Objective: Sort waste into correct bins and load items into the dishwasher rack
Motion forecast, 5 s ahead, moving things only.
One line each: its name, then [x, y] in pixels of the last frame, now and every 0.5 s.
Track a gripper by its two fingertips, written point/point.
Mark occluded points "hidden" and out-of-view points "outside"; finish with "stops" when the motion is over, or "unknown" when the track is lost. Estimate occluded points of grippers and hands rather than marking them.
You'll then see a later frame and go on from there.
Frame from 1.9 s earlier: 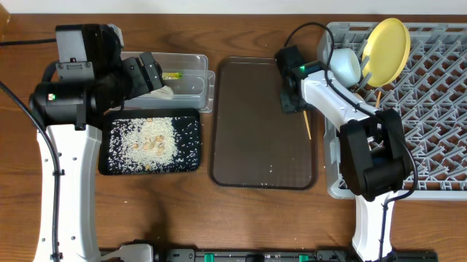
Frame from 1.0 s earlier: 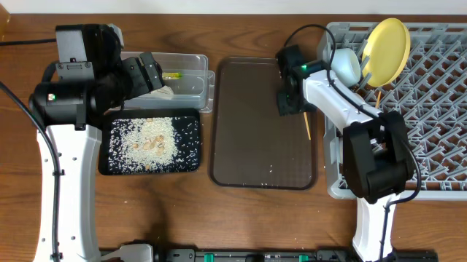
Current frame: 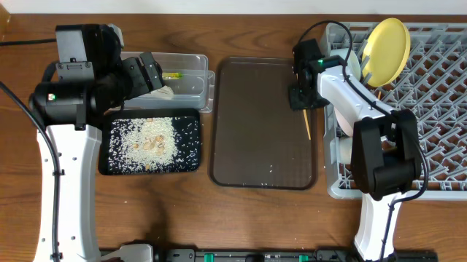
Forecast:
wooden chopstick: [303, 103] [297, 103] [332, 105] [367, 107] [375, 113] [377, 121] [378, 128] stops
robot's right gripper: [298, 105]/[310, 103] [300, 109]/[300, 109] [302, 103]/[302, 103] [365, 95]/[365, 95] [391, 125]/[391, 125] [387, 122]/[408, 125] [374, 109]/[406, 114] [402, 111]/[458, 114] [413, 130]/outside [370, 123]/[420, 120] [346, 147]/[389, 143]

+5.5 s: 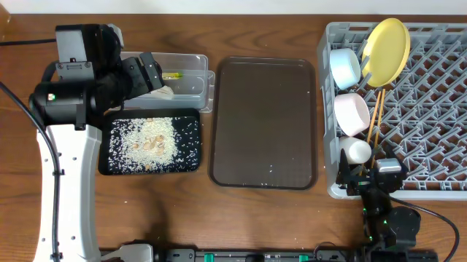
robot's left gripper: [119, 78]/[159, 66] [119, 78]/[159, 66] [119, 80]/[158, 69] [110, 88]/[153, 86] [124, 141]/[164, 143] [128, 149]/[166, 151] stops

